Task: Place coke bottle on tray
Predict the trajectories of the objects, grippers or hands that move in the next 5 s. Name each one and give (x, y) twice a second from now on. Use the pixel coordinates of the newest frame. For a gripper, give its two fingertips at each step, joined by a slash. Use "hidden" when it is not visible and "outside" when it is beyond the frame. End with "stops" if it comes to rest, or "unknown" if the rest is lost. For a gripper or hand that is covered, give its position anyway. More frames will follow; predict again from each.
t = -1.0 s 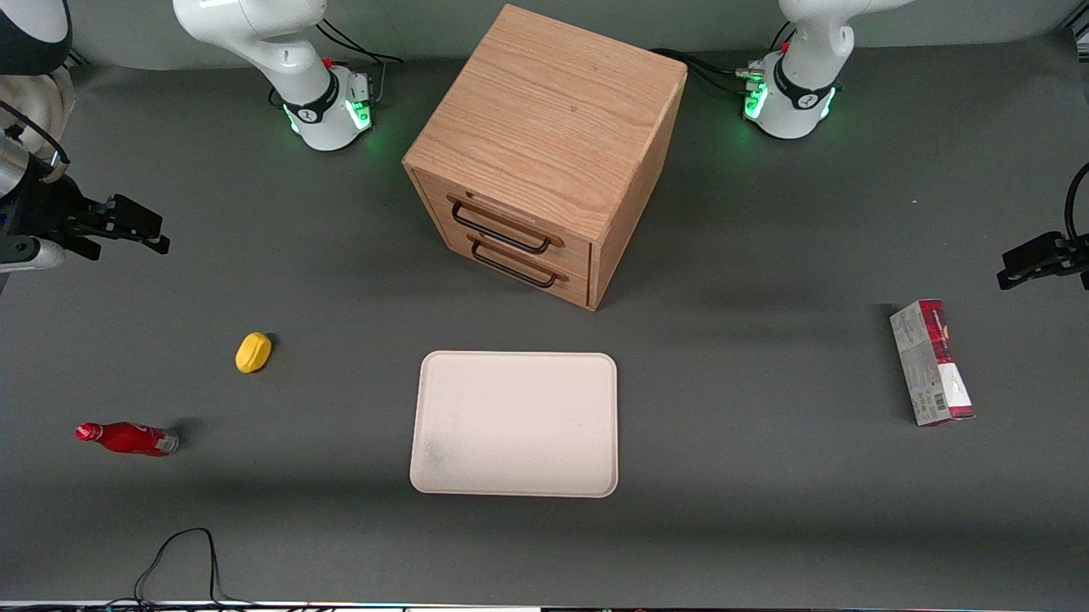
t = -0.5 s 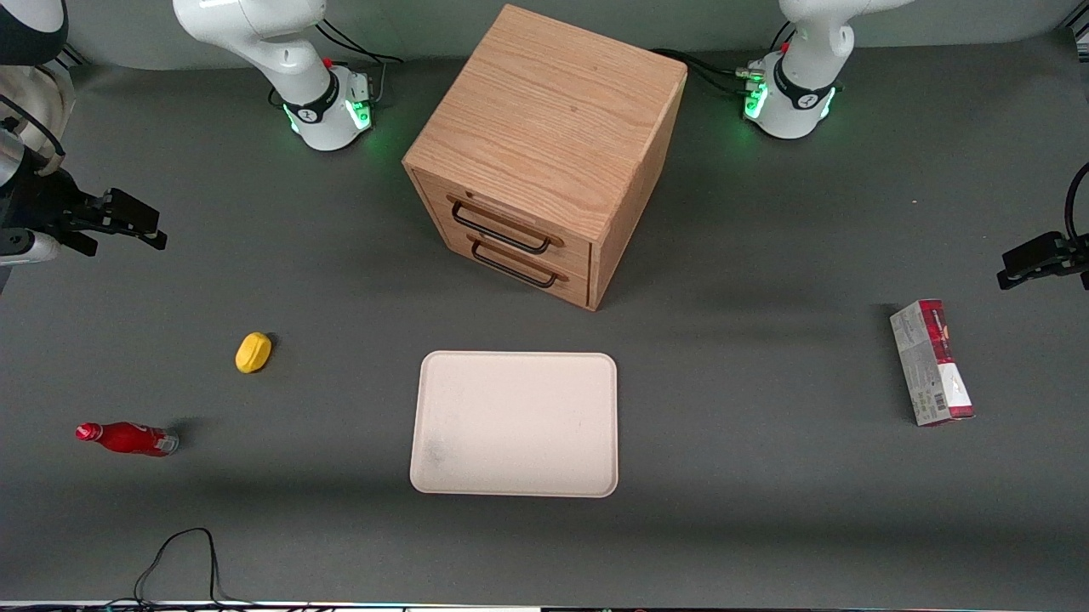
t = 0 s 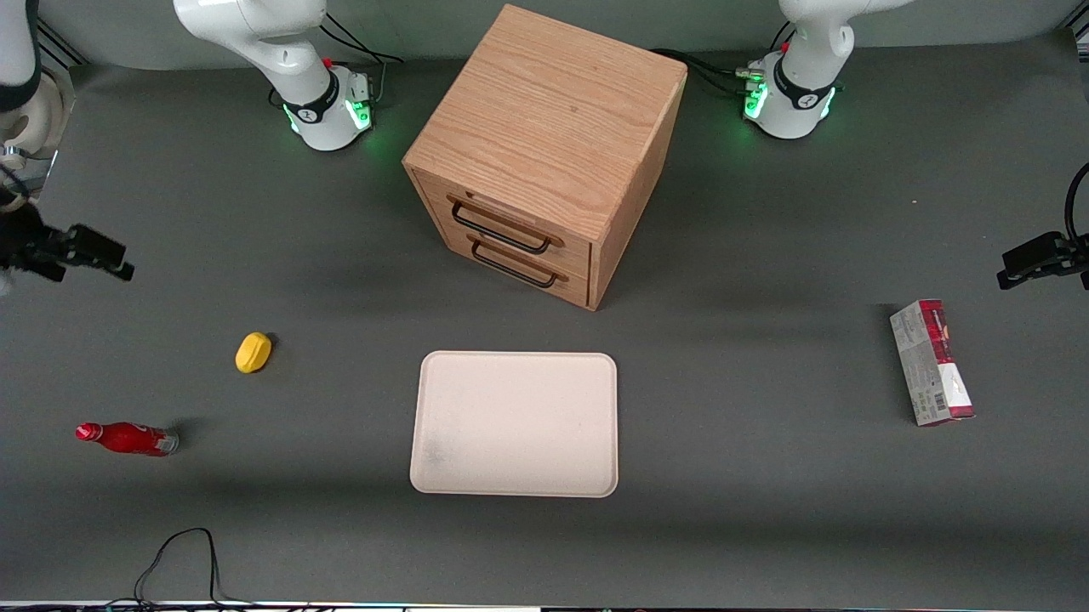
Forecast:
red coke bottle: (129, 439) (129, 439) (129, 439) (129, 439) (129, 439) (129, 439) (134, 436) (137, 419) (222, 380) (369, 424) (422, 452)
gripper: (67, 277)/(131, 276) (34, 374)/(96, 372) (52, 420)/(107, 414) (57, 435)/(110, 429) (75, 440)/(125, 434) (94, 439)/(118, 436) (101, 437)/(119, 435) (85, 417)/(106, 416) (184, 373)/(207, 375) (343, 418)/(363, 421) (401, 446)/(419, 449)

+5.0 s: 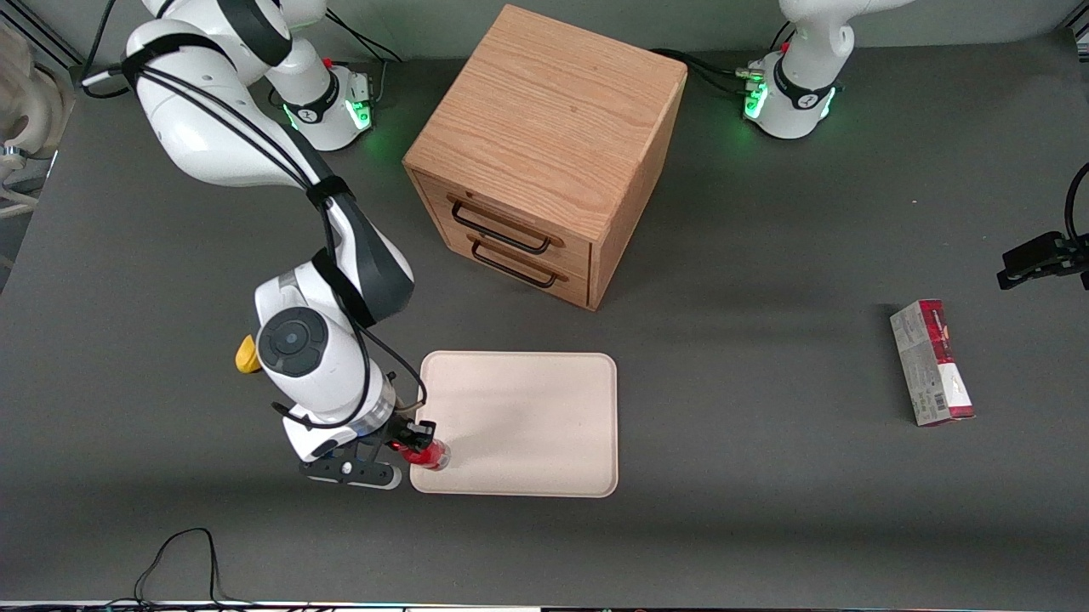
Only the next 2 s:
gripper: (399, 445)/(418, 448) (407, 447)/(425, 449) (390, 445)/(434, 449) (348, 451)/(405, 456) (212, 398)/(273, 393)

